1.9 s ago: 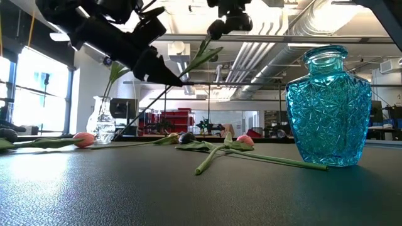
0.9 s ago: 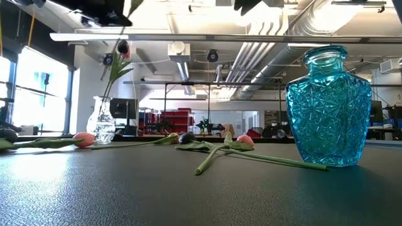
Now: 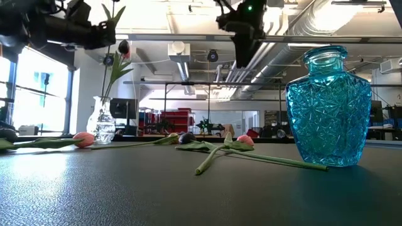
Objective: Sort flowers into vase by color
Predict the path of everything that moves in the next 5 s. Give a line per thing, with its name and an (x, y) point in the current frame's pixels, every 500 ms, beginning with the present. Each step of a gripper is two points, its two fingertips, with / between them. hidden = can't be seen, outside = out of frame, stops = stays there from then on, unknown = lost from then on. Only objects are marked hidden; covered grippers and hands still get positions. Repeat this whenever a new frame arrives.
black tulip with green stem: (111, 36) (106, 49) (101, 61) (88, 66) (85, 54) (85, 54) (88, 64) stops
left gripper: (112, 43)/(115, 40) (106, 46)/(112, 44) (100, 49)/(108, 48) (81, 40)/(98, 39) (75, 22)/(90, 22) (73, 21)/(89, 23) (71, 24)/(90, 31) (62, 8)/(83, 16) outside outside outside
right gripper: (238, 68)/(244, 68) (230, 82)/(237, 82) (221, 96)/(230, 97) (209, 99)/(218, 102) (189, 102)/(199, 107) (177, 104)/(188, 111) (180, 106)/(190, 114) (182, 108)/(192, 116) (182, 108)/(192, 116) (195, 100)/(205, 109) (208, 93)/(218, 102)

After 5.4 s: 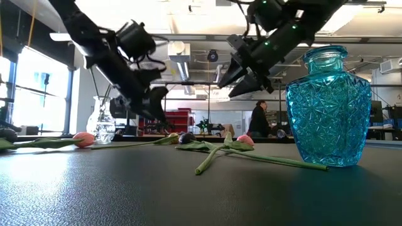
pink tulip with green stem: (150, 142) (150, 142) (151, 141) (154, 139) (155, 101) (144, 59) (128, 43) (118, 40) (108, 38) (112, 48) (115, 58)
left gripper: (161, 128)/(171, 126) (160, 137)/(167, 136) (160, 144)/(165, 143) (161, 142)/(166, 140) (168, 102)/(171, 100) (157, 54)/(161, 51) (136, 35)/(139, 31) (123, 37)/(127, 33) (111, 38)/(114, 35) (117, 44)/(120, 40) (123, 50)/(126, 46)
right gripper: (218, 87)/(229, 96) (221, 90)/(231, 99) (224, 93)/(233, 102) (226, 96)/(235, 103) (227, 102)/(236, 107) (227, 107)/(237, 110) stops

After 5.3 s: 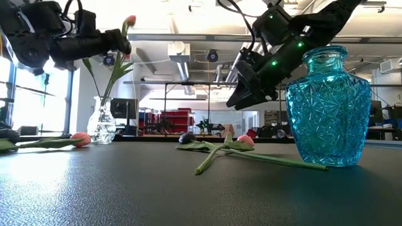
pink tulip with green stem: (117, 64) (118, 70) (118, 75) stops
black tulip with green stem: (114, 78) (120, 79) (124, 80) stops
left gripper: (127, 53)/(130, 49) (122, 45)/(127, 38) (118, 39)/(124, 30) (118, 40)/(124, 33) (119, 40)/(124, 36) (119, 53)/(123, 50) (121, 81)/(124, 78) (130, 99)/(133, 96) (132, 108)/(136, 105) (126, 103)/(129, 100) (123, 106)/(127, 102)
right gripper: (226, 105)/(236, 109) (227, 107)/(237, 110) (227, 107)/(237, 111) (226, 106)/(237, 112) (225, 105)/(237, 113) (224, 103)/(236, 113) (221, 101)/(232, 113) (215, 107)/(226, 119) (210, 105)/(220, 118) (205, 88)/(212, 105) (211, 101)/(220, 115)

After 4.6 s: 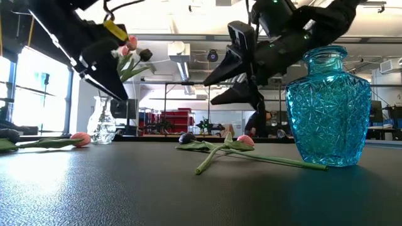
pink tulip with green stem: (226, 149) (228, 147) (231, 145) (233, 143) (255, 142) (281, 130) (305, 130) (309, 146) (313, 147) (307, 148) (301, 149)
left gripper: (124, 102)/(128, 99) (123, 107)/(127, 103) (122, 112)/(126, 107) (121, 117)/(125, 110) (121, 117)/(125, 110) (121, 117)/(125, 110) (121, 117)/(126, 110) (122, 116)/(126, 110) (118, 110)/(122, 101) (119, 109)/(124, 100) (119, 107)/(125, 98)
right gripper: (203, 85)/(211, 103) (213, 105)/(223, 118) (223, 126)/(234, 134) (233, 147)/(246, 149) (246, 135)/(250, 136) (269, 116)/(272, 117) (294, 118)/(297, 119) (310, 139)/(315, 140) (323, 143)/(330, 144) (302, 143)/(310, 145) (281, 144)/(289, 145)

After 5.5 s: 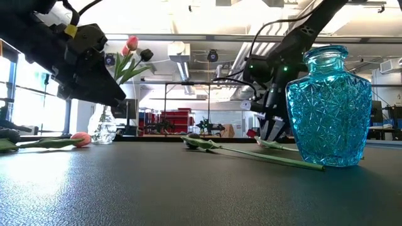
pink tulip with green stem: (295, 149) (288, 98) (280, 47) (275, 6) (281, 5) (287, 4) (292, 7) (297, 13) (310, 29) (318, 44) (318, 48)
left gripper: (119, 106)/(126, 97) (134, 94)/(141, 84) (148, 83)/(155, 72) (160, 74)/(166, 63) (160, 78)/(166, 68) (160, 81)/(166, 73) (162, 83)/(169, 75) (167, 84)/(175, 75) (183, 97)/(193, 88) (194, 119)/(207, 111) (198, 132)/(212, 125)

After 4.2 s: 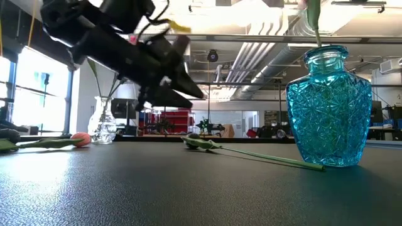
pink tulip with green stem: (317, 39) (318, 48) stops
black tulip with green stem: (239, 151) (239, 151) (244, 152) (249, 152) (234, 150) (194, 136) (188, 92) (220, 23) hidden (319, 8) (326, 24)
left gripper: (193, 105)/(203, 97) (195, 127)/(210, 121) (199, 135)/(214, 128) (203, 143)/(218, 135) (205, 147)/(218, 141) (206, 126)/(213, 123) (206, 94)/(212, 92) outside outside outside outside
right gripper: outside outside outside outside outside outside outside (361, 0)/(379, 12) (338, 19)/(345, 34) (334, 31)/(338, 45) (335, 35)/(339, 47)

